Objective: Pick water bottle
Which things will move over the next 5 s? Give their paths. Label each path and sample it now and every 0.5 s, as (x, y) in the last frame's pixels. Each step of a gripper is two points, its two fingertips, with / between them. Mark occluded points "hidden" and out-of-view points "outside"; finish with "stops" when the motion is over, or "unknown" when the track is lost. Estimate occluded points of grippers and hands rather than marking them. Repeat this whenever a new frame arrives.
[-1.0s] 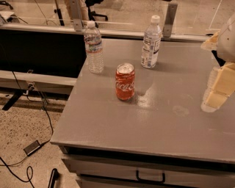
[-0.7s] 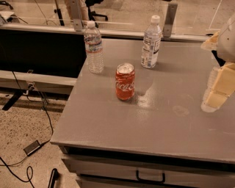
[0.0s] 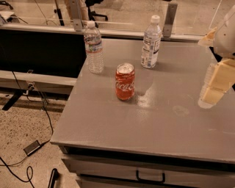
robot gripper with yellow fingers: (204, 105)/(200, 43) (174, 89)/(173, 35) (151, 80)/(148, 30) (131, 66)/(131, 24) (109, 58)/(114, 23) (100, 57)/(106, 25) (98, 56)/(105, 26) (94, 56)/(102, 28) (91, 53)/(99, 27) (90, 55)/(97, 31) (87, 56)/(95, 34)

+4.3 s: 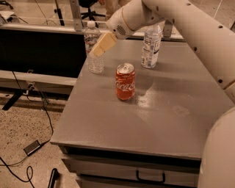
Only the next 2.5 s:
clear water bottle with red-striped label: (94, 48) (93, 49) (92, 49) (91, 49) (89, 44) (88, 38)
robot gripper with yellow fingers: (91, 55)/(98, 30) (88, 56)/(96, 33) (85, 57)/(93, 37) (82, 57)/(89, 41) (80, 50)/(87, 37) (79, 44)/(86, 32)

